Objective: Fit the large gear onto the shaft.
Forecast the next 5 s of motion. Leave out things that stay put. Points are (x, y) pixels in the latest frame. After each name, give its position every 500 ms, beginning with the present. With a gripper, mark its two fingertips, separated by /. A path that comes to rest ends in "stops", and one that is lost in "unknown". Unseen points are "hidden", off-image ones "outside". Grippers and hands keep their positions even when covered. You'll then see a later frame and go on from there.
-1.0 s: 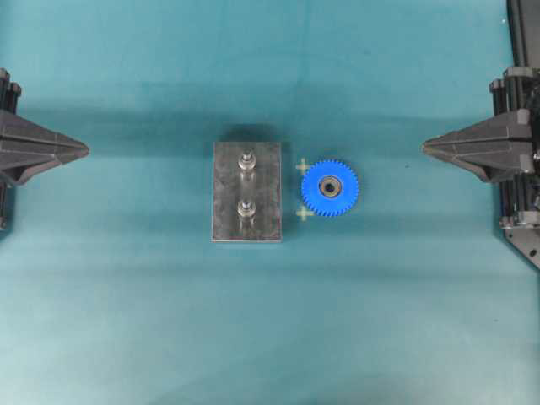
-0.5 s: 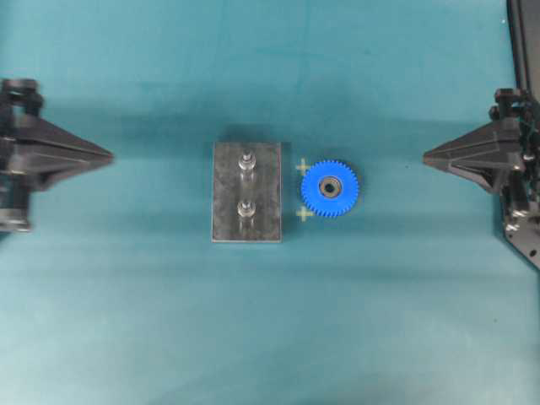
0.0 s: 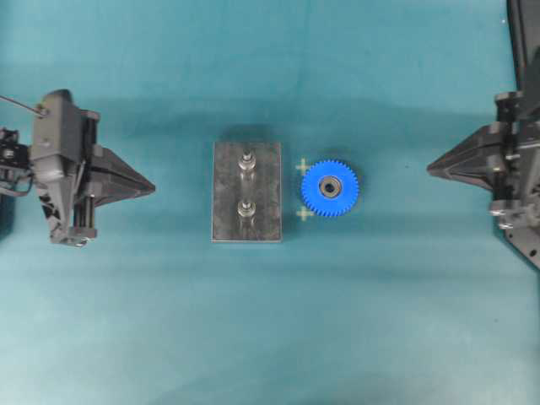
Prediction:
large blue gear: (330, 188) (330, 188) (330, 188) (330, 188) (330, 188) (330, 188) (321, 181) (298, 168) (279, 162) (260, 156) (248, 152)
robot's left gripper: (152, 187)/(152, 189) (157, 193)/(157, 195) (157, 197)/(157, 199) (160, 205)/(160, 207) stops
robot's right gripper: (436, 169)/(436, 169) (399, 152)/(399, 151) (353, 168)/(361, 142) (337, 187)/(353, 142) (331, 188)/(346, 143) (332, 185)/(342, 157) (333, 178)/(341, 155) (286, 151)/(296, 126) (251, 139)/(260, 115) (249, 141)/(257, 117) (252, 145)/(261, 121)

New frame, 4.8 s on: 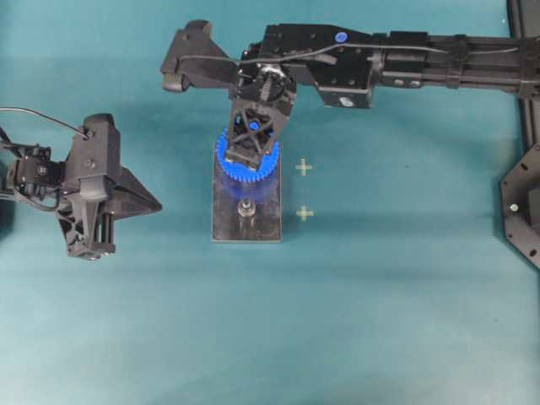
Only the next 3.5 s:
robot's right gripper: (250, 143)/(259, 119) (252, 145)/(261, 121) (247, 148)/(259, 116) (245, 161)/(256, 128) (263, 169)/(273, 136) (277, 164)/(287, 130) (326, 164)/(337, 129) (365, 191)/(371, 154)

